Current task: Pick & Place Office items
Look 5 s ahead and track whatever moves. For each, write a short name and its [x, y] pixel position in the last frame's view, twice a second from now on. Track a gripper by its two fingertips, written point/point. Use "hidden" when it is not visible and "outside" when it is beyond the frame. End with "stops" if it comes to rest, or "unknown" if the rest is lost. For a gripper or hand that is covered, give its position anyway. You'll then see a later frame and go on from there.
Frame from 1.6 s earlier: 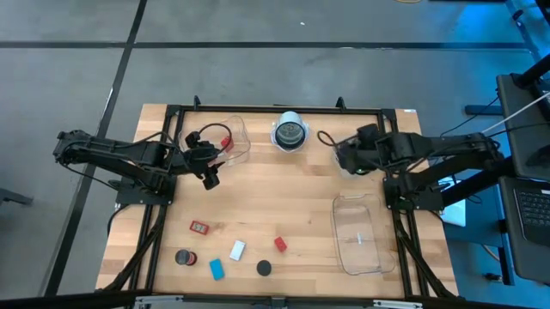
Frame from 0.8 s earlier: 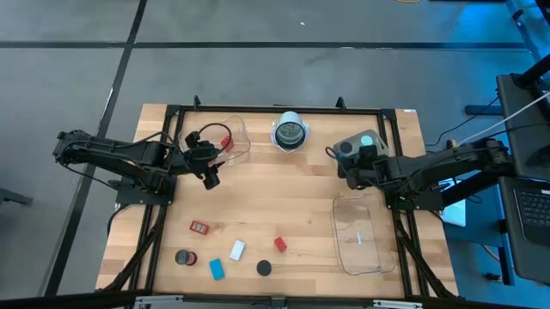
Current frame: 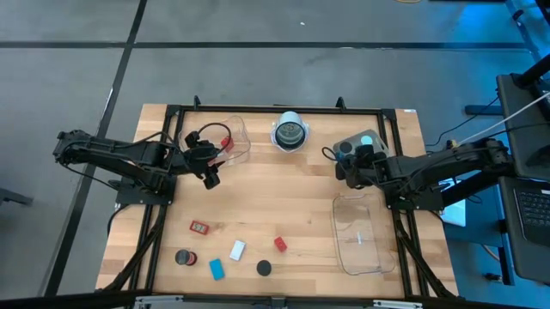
robot's left gripper: [220, 150]/[225, 161] [222, 152]/[227, 163] [218, 204]/[218, 215] [187, 219]/[194, 230] [176, 233]/[187, 242] [181, 239]/[192, 248] [185, 246]/[195, 255] [184, 245]/[194, 255] [184, 245]/[193, 256] [183, 245]/[191, 257] [181, 250]/[188, 267]
robot's right gripper: [342, 159]/[355, 156] [339, 151]/[354, 144] [337, 153]/[352, 145] [337, 151]/[352, 145] [332, 158]/[347, 152] [330, 161]/[346, 155] [330, 163]/[345, 156] [329, 166]/[345, 161] [328, 170]/[344, 164] [328, 176]/[343, 170] [326, 176]/[341, 170]

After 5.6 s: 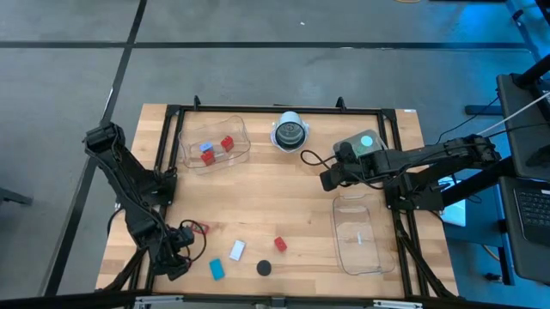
small bottle with red cap: [186, 257] [186, 257] [194, 246] [220, 215] [248, 191] [268, 180] [284, 173] [279, 172] [278, 169] [280, 161] [280, 159]
robot's left gripper: [175, 253]/[182, 272] [176, 256]/[182, 269] [185, 245]/[189, 255] [216, 206]/[221, 216] [242, 192]/[247, 201] [268, 172]/[271, 183] [275, 169]/[277, 181] [269, 167]/[271, 182] [272, 159]/[274, 175] [275, 154]/[277, 169] [275, 154]/[277, 169]
robot's right gripper: [326, 176]/[341, 170] [326, 176]/[341, 170] [326, 176]/[341, 170] [326, 176]/[341, 170] [325, 176]/[340, 170] [323, 177]/[334, 165] [302, 164]/[314, 155] [287, 165]/[290, 158] [288, 165]/[287, 156] [289, 164]/[287, 152] [288, 160]/[288, 152]

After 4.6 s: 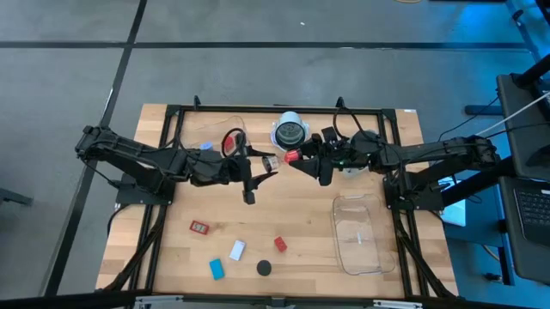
small bottle with red cap: [280, 160] [280, 159] [280, 159] [294, 142] hidden hidden hidden hidden hidden [352, 150] [352, 150]
robot's left gripper: [275, 154]/[277, 169] [275, 153]/[277, 169] [275, 149]/[279, 168] [252, 125]/[264, 145] [239, 120]/[252, 137] [236, 115]/[249, 131] [234, 117]/[247, 133] [238, 132]/[247, 149] [246, 181]/[246, 200] [242, 213]/[235, 232] [253, 251]/[241, 268]
robot's right gripper: [289, 164]/[287, 152] [288, 160]/[288, 152] [288, 159]/[288, 151] [298, 142]/[302, 137] [351, 130]/[361, 127] [357, 134]/[364, 132] [357, 132]/[364, 130] [354, 134]/[361, 132] [330, 148]/[342, 140] [310, 173]/[323, 161] [301, 184]/[313, 173]

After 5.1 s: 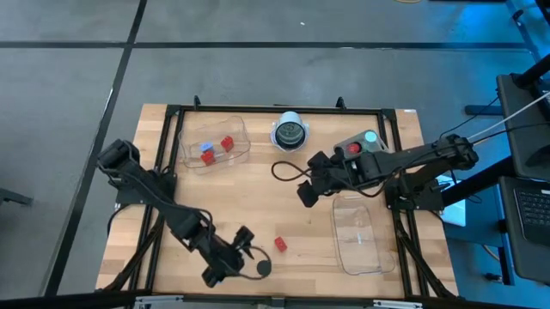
small bottle with black top: [264, 268] [264, 268] [264, 268] [264, 268] [263, 269] [264, 264] [266, 244] [283, 197] [286, 184] [285, 179] [284, 176]
robot's left gripper: [253, 258]/[240, 274] [265, 272]/[250, 286] [271, 265]/[255, 278] [272, 267]/[256, 278] [272, 267]/[257, 278] [270, 268]/[259, 276] [276, 240]/[267, 251] [291, 192]/[285, 204] [291, 173]/[287, 184] [290, 169]/[286, 180] [290, 168]/[287, 179]

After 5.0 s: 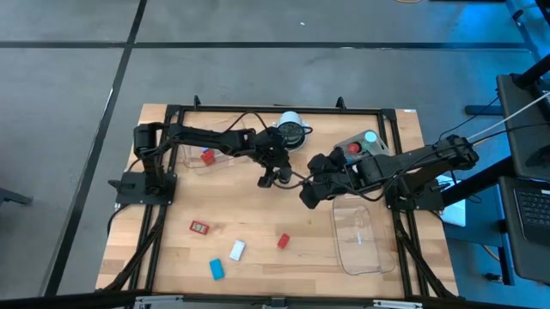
robot's left gripper: [290, 168]/[287, 179] [290, 168]/[286, 178] [292, 171]/[288, 181] [292, 169]/[288, 180] [292, 166]/[288, 179] [269, 146]/[268, 161] [241, 129]/[244, 146] [235, 130]/[238, 147] stops
robot's right gripper: [300, 183]/[312, 169] [301, 181]/[312, 167] [301, 181]/[312, 167] [301, 181]/[312, 167] [301, 181]/[312, 167] [301, 175]/[313, 162] [285, 177]/[300, 163] [277, 176]/[293, 163] [277, 177]/[293, 166] [280, 175]/[290, 168] [280, 174]/[290, 167]

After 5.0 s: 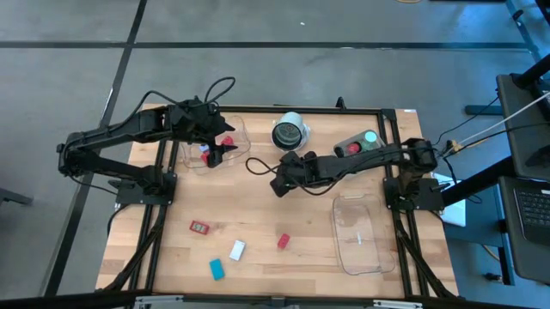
robot's left gripper: [235, 130]/[237, 147] [234, 130]/[237, 147] [234, 131]/[237, 147] [234, 131]/[237, 147] [234, 131]/[237, 147] [234, 131]/[237, 147] [234, 131]/[237, 147] [234, 131]/[237, 147] [234, 131]/[236, 148] [229, 136]/[232, 152] [231, 142]/[232, 158]
robot's right gripper: [280, 174]/[290, 167] [308, 161]/[319, 154] [342, 147]/[355, 142] [354, 148]/[367, 146] [352, 148]/[364, 146] [354, 144]/[366, 141] [352, 147]/[364, 141] [345, 152]/[358, 146] [338, 152]/[352, 146] [300, 180]/[307, 168] [298, 207]/[299, 191]

